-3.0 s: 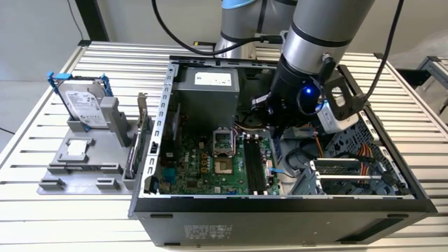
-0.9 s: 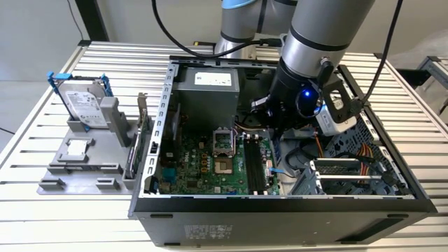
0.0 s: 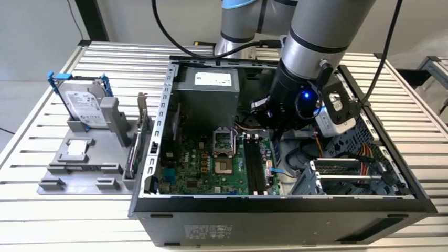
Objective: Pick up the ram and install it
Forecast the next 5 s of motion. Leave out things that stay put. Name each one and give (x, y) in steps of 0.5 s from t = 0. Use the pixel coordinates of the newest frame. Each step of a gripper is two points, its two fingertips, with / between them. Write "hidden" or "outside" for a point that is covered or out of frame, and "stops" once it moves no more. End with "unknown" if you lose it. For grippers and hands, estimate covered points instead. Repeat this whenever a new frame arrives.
RAM stick: (275, 150) (275, 152) (275, 155) (274, 158) (273, 160) (272, 162) (271, 164) (269, 166) (268, 168) stops
gripper: (274, 137)/(274, 137) (275, 139)/(275, 139) (274, 142)/(274, 142) (274, 146)/(274, 146) (273, 149)/(273, 149) (272, 151)/(272, 151) (271, 153)/(271, 153) (269, 155)/(269, 155) (268, 157)/(268, 157) (267, 159)/(267, 159) (266, 160)/(266, 160)

